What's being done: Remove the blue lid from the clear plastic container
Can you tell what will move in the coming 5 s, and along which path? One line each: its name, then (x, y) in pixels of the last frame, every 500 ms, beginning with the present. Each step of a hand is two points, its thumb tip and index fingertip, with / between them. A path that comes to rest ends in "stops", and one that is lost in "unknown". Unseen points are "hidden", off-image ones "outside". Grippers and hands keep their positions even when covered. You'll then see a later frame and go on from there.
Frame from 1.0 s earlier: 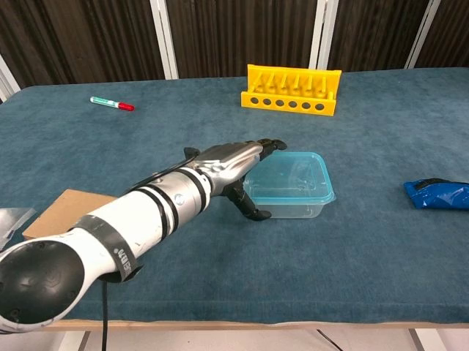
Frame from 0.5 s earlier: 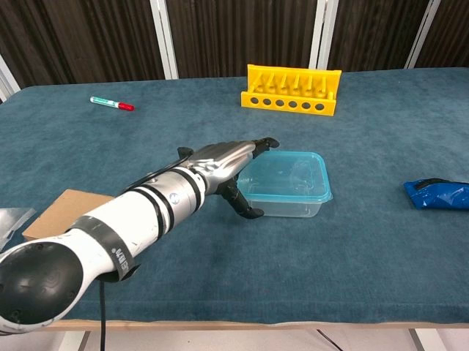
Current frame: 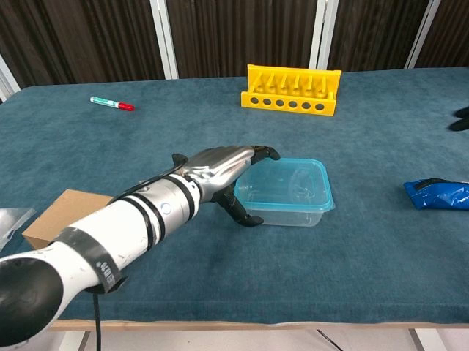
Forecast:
clear plastic container: (282, 194) (283, 201) (281, 203) (280, 202) (280, 201) (281, 201) (283, 201) (284, 201) (281, 202) (281, 207) (280, 210)
left robot hand: (262, 221)/(278, 158) (262, 229)/(281, 164) (259, 231)/(280, 165) (258, 231)/(278, 167) (256, 231)/(276, 169) (255, 233)/(276, 171) (255, 234)/(278, 172) (255, 235)/(278, 172) (251, 236)/(275, 173) (249, 239)/(276, 176) (247, 240)/(276, 177)
right robot hand: outside (359, 219)/(330, 181) (325, 226)/(307, 198) (318, 226)/(304, 201) (319, 222)/(307, 195) (321, 218)/(309, 190) (324, 215)/(311, 187) (328, 211)/(315, 184) (325, 207)/(310, 178) (316, 205)/(300, 177) (304, 211)/(293, 192)

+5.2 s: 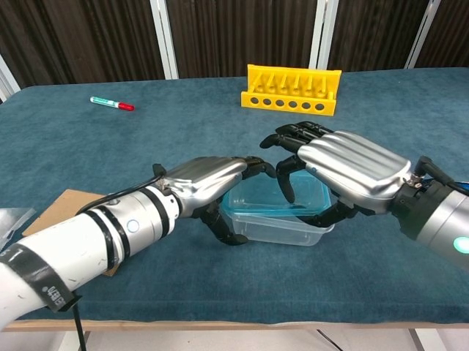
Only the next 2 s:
blue plastic lid: (277, 192) (280, 170) (311, 159) (387, 128) (405, 178)
clear plastic container: (278, 211) (278, 189) (273, 197) stops
left robot hand: (245, 240)/(275, 176) (243, 217)/(267, 136) (199, 184)/(218, 121) (177, 174)/(196, 112) (166, 185)/(188, 122)
right robot hand: (298, 216)/(291, 201) (301, 203)/(293, 186) (306, 173)/(309, 160) (391, 129)/(394, 117) (405, 182)/(400, 174)

